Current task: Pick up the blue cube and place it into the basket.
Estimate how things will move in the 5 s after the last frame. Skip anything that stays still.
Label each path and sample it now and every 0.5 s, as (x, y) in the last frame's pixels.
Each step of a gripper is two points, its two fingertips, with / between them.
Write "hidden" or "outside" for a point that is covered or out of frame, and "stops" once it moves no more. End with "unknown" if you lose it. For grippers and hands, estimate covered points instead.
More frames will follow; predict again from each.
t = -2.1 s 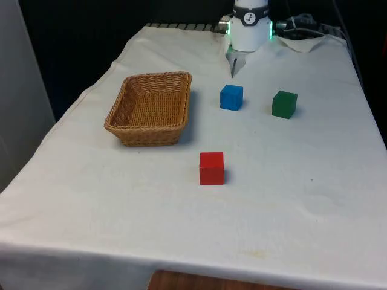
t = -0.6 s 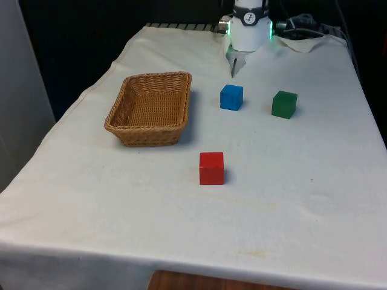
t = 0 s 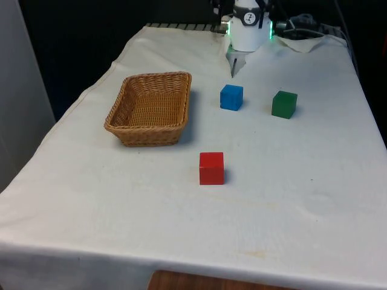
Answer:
blue cube: (232, 97) (232, 97) (232, 97) (232, 97) (232, 97) (232, 97) (231, 97) (230, 97) (228, 97) (227, 92) (225, 84)
black two-finger gripper: (220, 25)/(260, 28) (219, 38)/(258, 41) (219, 51)/(257, 54) (220, 63)/(255, 68) (220, 76)/(254, 81) (216, 83)/(249, 89) (214, 89)/(245, 95) (216, 92)/(242, 97) (218, 95)/(240, 99) (217, 91)/(238, 95) (215, 83)/(236, 87)

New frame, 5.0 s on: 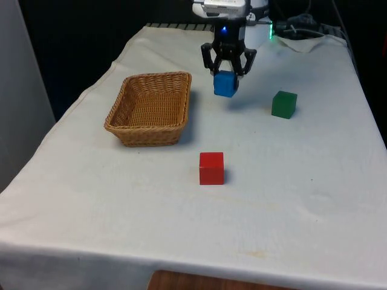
blue cube: (225, 84) (219, 75) (212, 67) (203, 60) (189, 60) (171, 62) (157, 65) (146, 75) (146, 81) (147, 87) (147, 94)
black two-finger gripper: (215, 83)/(236, 87) (210, 73)/(231, 78) (203, 65)/(224, 69) (193, 57)/(216, 62) (178, 58)/(201, 63) (160, 59)/(183, 65) (147, 63)/(169, 68) (136, 72)/(157, 79) (137, 78)/(157, 85) (137, 84)/(158, 91) (138, 91)/(158, 98)

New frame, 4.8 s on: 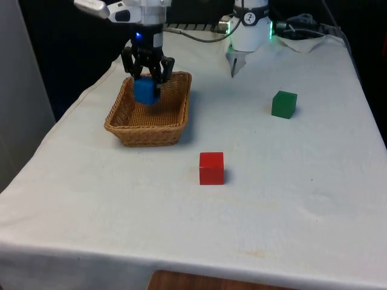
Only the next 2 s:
blue cube: (147, 91) (148, 100) (146, 106) stops
black two-finger gripper: (137, 87)/(158, 94) (138, 97)/(158, 103) (132, 94)/(163, 105) (131, 90)/(162, 99) (129, 80)/(161, 87)

